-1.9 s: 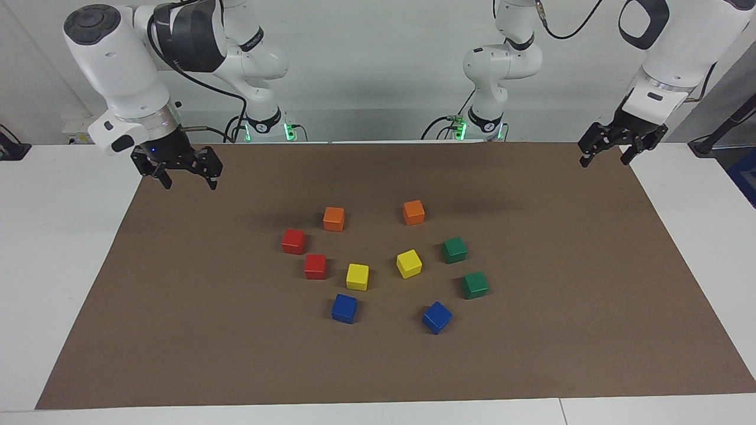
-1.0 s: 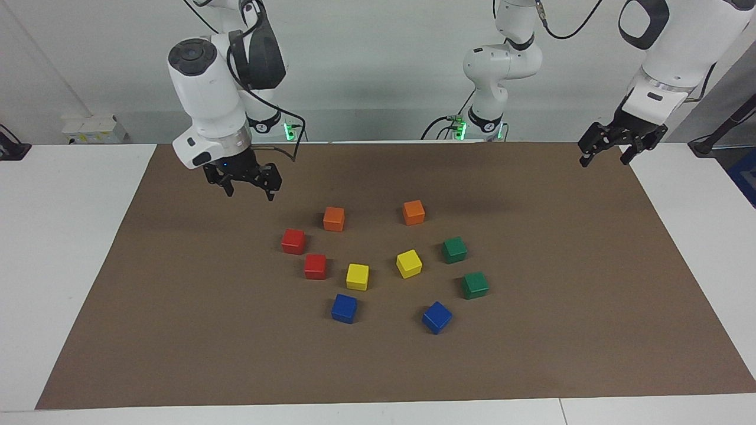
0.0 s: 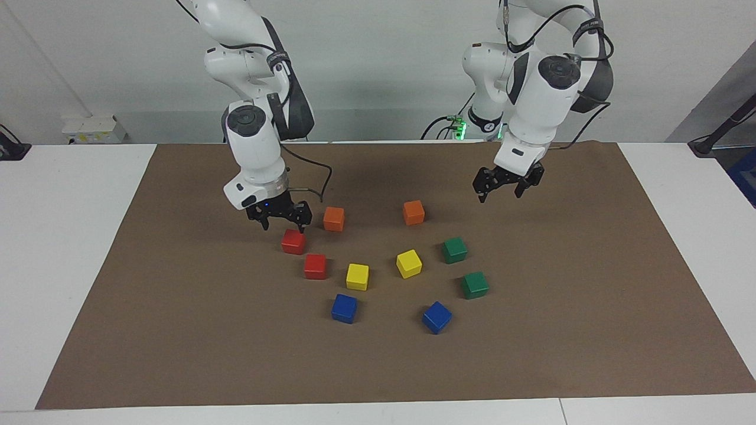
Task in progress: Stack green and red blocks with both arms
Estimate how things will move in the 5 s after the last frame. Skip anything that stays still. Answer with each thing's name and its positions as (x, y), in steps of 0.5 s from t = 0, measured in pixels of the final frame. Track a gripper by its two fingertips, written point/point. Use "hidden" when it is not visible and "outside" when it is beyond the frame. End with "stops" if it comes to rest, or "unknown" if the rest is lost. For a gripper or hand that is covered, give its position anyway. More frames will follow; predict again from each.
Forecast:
red cube: (293, 241) (293, 241) (293, 241) (291, 242) (241, 252) (213, 255) stops
green cube: (455, 249) (455, 249) (455, 249) (455, 249) (455, 249) (454, 250) (488, 251) (571, 245) (594, 247) stops
robot's left gripper: (484, 201)/(517, 196) (464, 225)/(494, 217) (449, 244)/(477, 234) (439, 254)/(467, 244) (438, 254)/(466, 245) (441, 256)/(457, 251) (475, 257)/(492, 252) (582, 242)/(600, 240) (580, 252)/(597, 250) (580, 252)/(599, 251) (587, 247)/(619, 246)
robot's right gripper: (268, 228)/(301, 231) (271, 235)/(303, 237) (273, 240)/(305, 241) (279, 244)/(302, 245) (233, 255)/(253, 253) (205, 258)/(224, 256) (204, 258)/(223, 256) (197, 258)/(231, 254) (235, 250)/(273, 247) (277, 252)/(312, 254) (294, 261)/(327, 264)

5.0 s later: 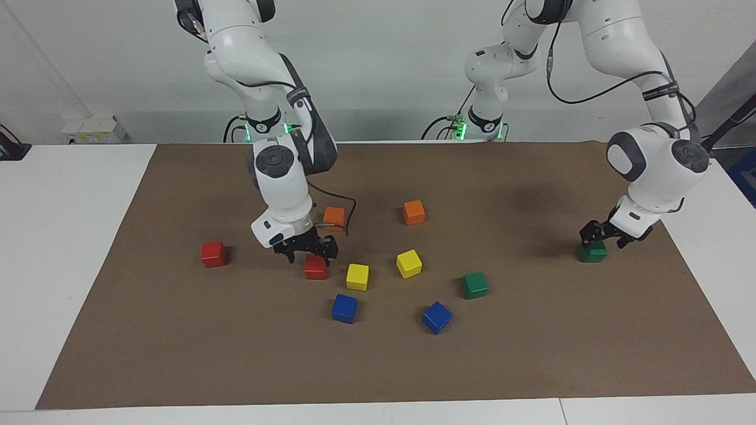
red cube: (315, 266) (315, 266) (314, 265) (297, 262) (229, 237) (205, 242) stops
green cube: (475, 284) (475, 284) (475, 284) (475, 284) (475, 284) (500, 279) (582, 257) (605, 248) stops
robot's left gripper: (587, 247)/(619, 246) (539, 257)/(571, 253) (475, 288)/(506, 282) (467, 295)/(498, 288) (462, 294)/(486, 289) (478, 287)/(496, 283) (579, 263)/(598, 260) (598, 253)/(618, 253) (598, 249)/(618, 250) stops
robot's right gripper: (294, 261)/(326, 264) (296, 266)/(328, 269) (305, 266)/(326, 268) (290, 262)/(309, 262) (219, 236)/(241, 234) (189, 244)/(210, 241) (193, 243)/(213, 240) (198, 241)/(218, 238) (197, 243)/(218, 240) (198, 243)/(218, 241) (188, 243)/(223, 239)

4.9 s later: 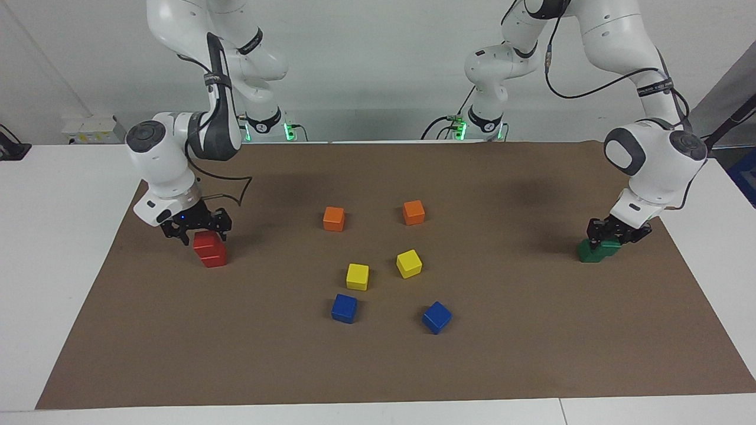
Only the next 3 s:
robot's left gripper: (596, 247)/(615, 248) (591, 245)/(620, 247) (601, 242)/(636, 244) (621, 211)/(658, 209) (605, 179)/(641, 175) (583, 179)/(620, 176) (581, 167)/(618, 165)
robot's right gripper: (189, 243)/(223, 239) (189, 239)/(227, 235) (185, 193)/(227, 189) (176, 168)/(219, 166) stops

